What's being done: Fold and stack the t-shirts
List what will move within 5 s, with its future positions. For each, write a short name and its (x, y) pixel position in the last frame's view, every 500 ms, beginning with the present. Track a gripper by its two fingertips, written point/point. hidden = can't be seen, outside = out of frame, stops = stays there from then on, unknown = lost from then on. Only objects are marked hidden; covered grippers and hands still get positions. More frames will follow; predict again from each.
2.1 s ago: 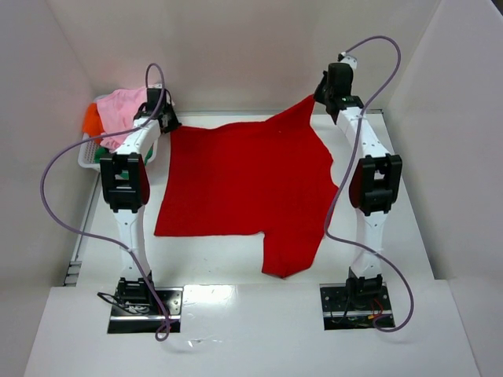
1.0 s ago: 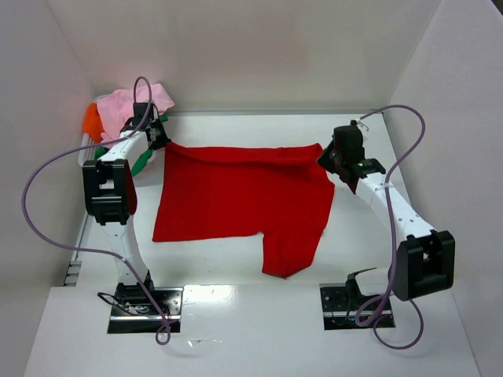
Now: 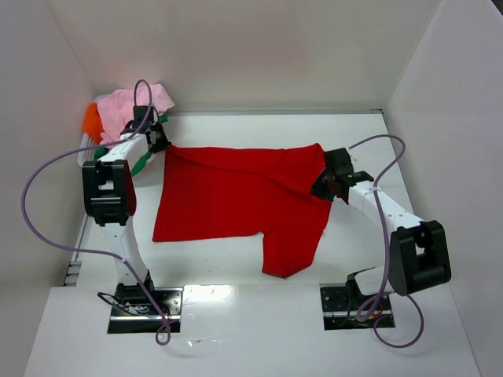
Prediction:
robot's left gripper: (167, 147)/(167, 147) (166, 150)/(166, 150) (168, 165)/(168, 165) (168, 170)/(168, 170) (168, 176)/(168, 176) (161, 176)/(176, 169) (172, 147)/(189, 139) (183, 155)/(195, 150) (183, 158)/(192, 154) (185, 158)/(186, 158) (184, 159)/(184, 159)
robot's right gripper: (312, 192)/(312, 192) (312, 197)/(312, 197) (331, 184)/(331, 184) (343, 180)/(343, 180) (337, 188)/(337, 188) (326, 182)/(346, 196) (315, 153)/(335, 166) (311, 151)/(323, 157) (310, 144)/(318, 148) (314, 148)/(316, 149) (326, 148)/(326, 148)

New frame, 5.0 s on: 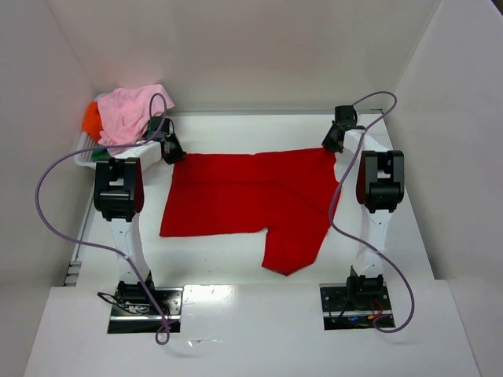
red t-shirt: (257, 198) (266, 189) (270, 186) (273, 184) (274, 180) (276, 175) stops
robot's left gripper: (184, 159)/(184, 159) (187, 152)/(187, 152) (186, 147)/(194, 144) (185, 153)/(194, 149) (192, 146)/(192, 146) (196, 140)/(196, 140) (191, 133)/(202, 129) (219, 130)/(237, 127) (247, 149)/(263, 149) (266, 155)/(279, 156) (265, 161)/(278, 160)
robot's right gripper: (327, 148)/(327, 148) (331, 134)/(331, 134) (333, 128)/(334, 128) (325, 131)/(339, 138) (329, 141)/(330, 142) (333, 130)/(334, 130) (329, 127)/(345, 135) (329, 126)/(347, 135) (302, 159)/(319, 165) (312, 157)/(326, 160) (312, 165)/(330, 167)

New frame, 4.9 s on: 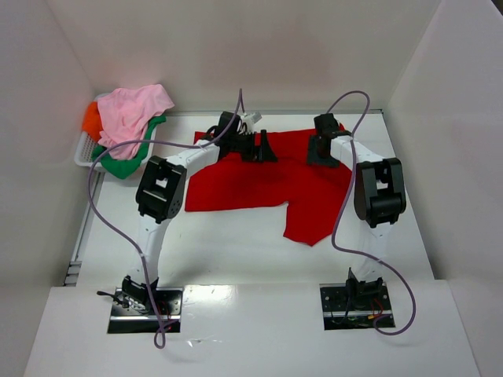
robot's left gripper: (264, 161)/(277, 161) (267, 157)/(280, 156) (268, 155)/(281, 154) (261, 154)/(276, 152) (225, 141)/(238, 136) (224, 147)/(231, 144) (221, 146)/(227, 144) (221, 146)/(227, 144) (221, 146)/(226, 143) (221, 146)/(226, 143) (218, 146)/(230, 141)
robot's right gripper: (312, 165)/(329, 167) (313, 168)/(330, 169) (320, 168)/(322, 168) (317, 159)/(336, 163) (325, 154)/(339, 158) (321, 159)/(334, 163) (324, 156)/(329, 158) (325, 157)/(325, 157) (312, 163)/(312, 163) (295, 176)/(306, 180) (309, 159)/(327, 167)

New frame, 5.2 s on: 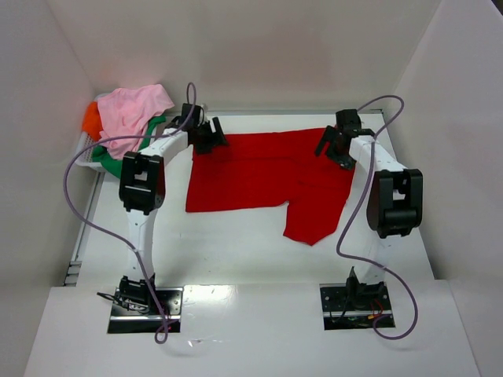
red t-shirt: (277, 174) (277, 174) (277, 174) (277, 174) (277, 174) (277, 174) (277, 174) (277, 174) (277, 173) (276, 168) (275, 159)
robot's left gripper: (212, 151)/(228, 145) (200, 155)/(220, 148) (196, 168)/(216, 161) (191, 176)/(212, 169) (185, 181)/(206, 174) (181, 189)/(203, 179) (182, 207)/(201, 195) (183, 210)/(196, 201) (188, 206)/(188, 206) (188, 185)/(188, 185) (186, 162)/(186, 162)
robot's right gripper: (319, 157)/(340, 167) (323, 175)/(342, 192) (326, 193)/(343, 212) (324, 216)/(340, 236) (324, 220)/(338, 237) (330, 229)/(331, 231) (331, 224)/(331, 224) (332, 220)/(332, 220) (332, 220)/(332, 220) (337, 197)/(337, 197) (340, 167)/(340, 167)

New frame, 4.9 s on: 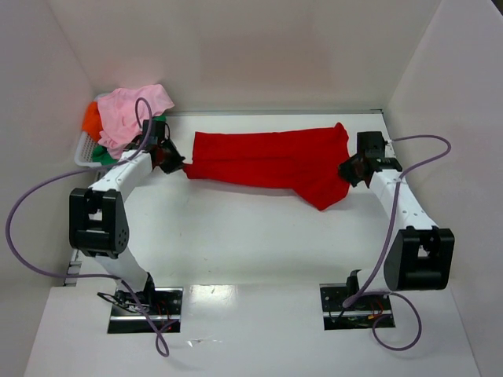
red t-shirt: (275, 161) (274, 156) (273, 154) (272, 152) stops
robot's left gripper: (184, 166)/(184, 166) (188, 158)/(188, 158) (188, 150)/(188, 150) (189, 146)/(189, 146) (190, 146)/(190, 146) (190, 147)/(190, 147) (183, 147)/(198, 137) (192, 151)/(210, 143) (191, 164)/(209, 157) (188, 154)/(206, 150) (197, 165)/(202, 164)
robot's right gripper: (340, 174)/(340, 174) (339, 151)/(339, 151) (335, 139)/(335, 139) (331, 129)/(331, 129) (331, 127)/(331, 127) (340, 128)/(340, 128) (333, 121)/(340, 133) (331, 131)/(344, 149) (332, 153)/(345, 170) (333, 153)/(346, 171) (342, 160)/(349, 168)

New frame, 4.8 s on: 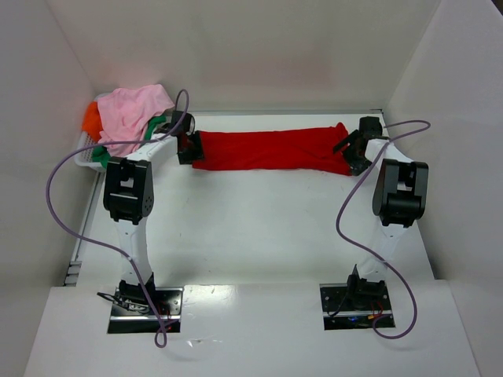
red t-shirt: (273, 150) (273, 150) (273, 152) (274, 160) (271, 179) (266, 194) (265, 198) (266, 197) (264, 192) (256, 194) (254, 199)
robot's left gripper: (193, 163)/(203, 160) (200, 166)/(200, 166) (199, 171)/(199, 171) (202, 191)/(202, 191) (210, 234)/(210, 234) (229, 259)/(229, 259) (229, 233)/(252, 238) (216, 228)/(241, 231) (216, 227)/(240, 229) (233, 232)/(253, 235) (233, 247)/(252, 249)
robot's right gripper: (336, 155)/(349, 171) (346, 166)/(347, 168) (347, 170)/(348, 171) (351, 158)/(355, 162) (347, 164)/(353, 171) (330, 162)/(337, 168) (328, 161)/(337, 168) (331, 160)/(333, 162) (317, 143)/(319, 144) (289, 134)/(292, 136) (267, 137)/(270, 139)

